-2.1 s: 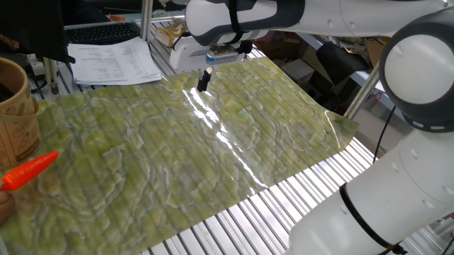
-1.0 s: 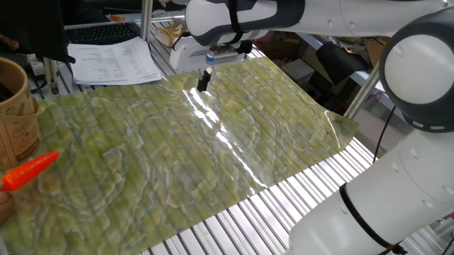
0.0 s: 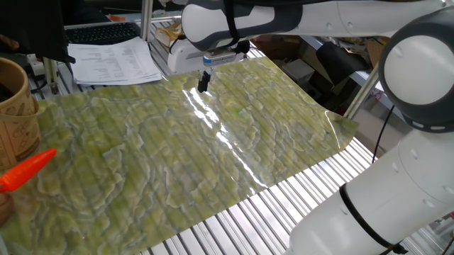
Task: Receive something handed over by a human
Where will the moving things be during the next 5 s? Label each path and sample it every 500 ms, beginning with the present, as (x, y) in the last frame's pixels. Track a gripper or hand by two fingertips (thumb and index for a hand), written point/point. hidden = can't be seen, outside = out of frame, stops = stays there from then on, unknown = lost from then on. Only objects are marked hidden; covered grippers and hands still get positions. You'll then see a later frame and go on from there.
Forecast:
orange toy carrot: (26, 171) (28, 172) (30, 172) (46, 161) (71, 141) (96, 122) (107, 105) (110, 85) (119, 74) (134, 86) (146, 109)
human hand: (1, 188)/(6, 196) (3, 188)/(7, 195) (4, 187)/(9, 194) (19, 175)/(24, 182) (44, 154)/(48, 161) (69, 134)/(72, 140) (82, 115)/(84, 122) (91, 95)/(93, 102) (103, 84)/(105, 91) (115, 95)/(117, 103) (124, 119)/(124, 126)
gripper: (202, 90)/(202, 90) (201, 90)/(201, 90) (201, 90)/(201, 90) (201, 90)/(201, 90) (201, 90)/(201, 90) (201, 90)/(201, 90) (201, 90)/(201, 90) (215, 90)/(189, 95) (226, 95)/(201, 101) (246, 105)/(222, 111) (246, 113)/(221, 119)

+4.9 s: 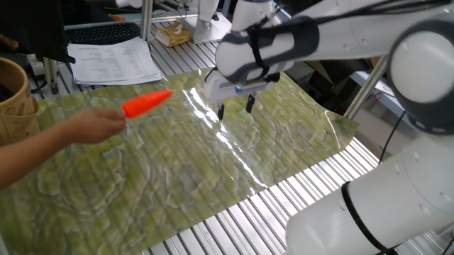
orange toy carrot: (145, 104) (147, 129) (147, 140) (142, 119) (138, 98) (143, 87) (153, 78) (160, 98) (143, 114) (136, 103) (139, 87)
human hand: (124, 114)/(125, 121) (121, 138)/(122, 145) (120, 148)/(120, 155) (118, 127)/(118, 134) (116, 106)/(116, 113) (122, 95)/(123, 103) (135, 86)/(136, 94) (138, 106)/(138, 114) (117, 123)/(118, 130) (113, 111)/(115, 119) (119, 96)/(121, 103)
gripper: (246, 109)/(222, 116) (239, 125)/(213, 129) (228, 133)/(198, 135) (216, 138)/(184, 137) (206, 143)/(172, 138) (218, 143)/(184, 138) (236, 153)/(205, 145) (232, 157)/(202, 143) (213, 149)/(183, 132) (195, 141)/(166, 123) (190, 140)/(160, 122)

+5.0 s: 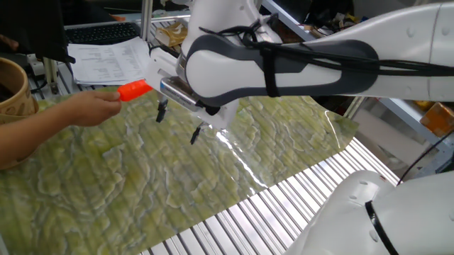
orange toy carrot: (139, 87) (144, 89) (142, 100) (134, 115) (131, 126) (127, 126) (122, 126) (118, 126) (114, 135) (111, 143) (111, 141)
human hand: (119, 96)/(121, 103) (124, 98)/(125, 106) (120, 109)/(121, 116) (111, 124)/(113, 131) (108, 134)/(108, 142) (104, 133)/(105, 141) (100, 133)/(101, 141) (97, 133)/(97, 140) (93, 145)/(92, 153) (68, 159)/(69, 169) (23, 172)/(29, 184)
gripper: (190, 140)/(161, 122) (178, 146)/(151, 126) (151, 139)/(128, 118) (142, 137)/(120, 116) (137, 126)/(118, 104) (133, 121)/(117, 99) (123, 131)/(105, 110) (122, 139)/(102, 118) (122, 139)/(102, 118) (122, 139)/(102, 118) (111, 158)/(97, 154)

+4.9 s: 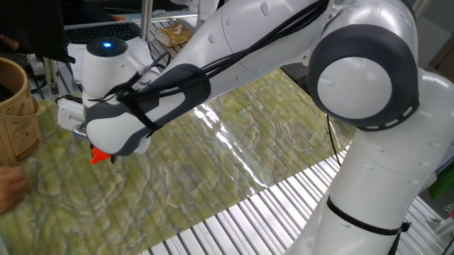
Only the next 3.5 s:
orange toy carrot: (109, 147) (119, 120) (131, 95) (144, 77) (151, 69) (160, 66) (169, 63) (175, 61)
gripper: (117, 148)/(100, 135) (117, 141)/(103, 137) (129, 120)/(115, 117) (146, 97)/(133, 96) (154, 85)/(140, 84) (161, 82)/(148, 82) (174, 76)/(162, 77) (179, 74)/(168, 75)

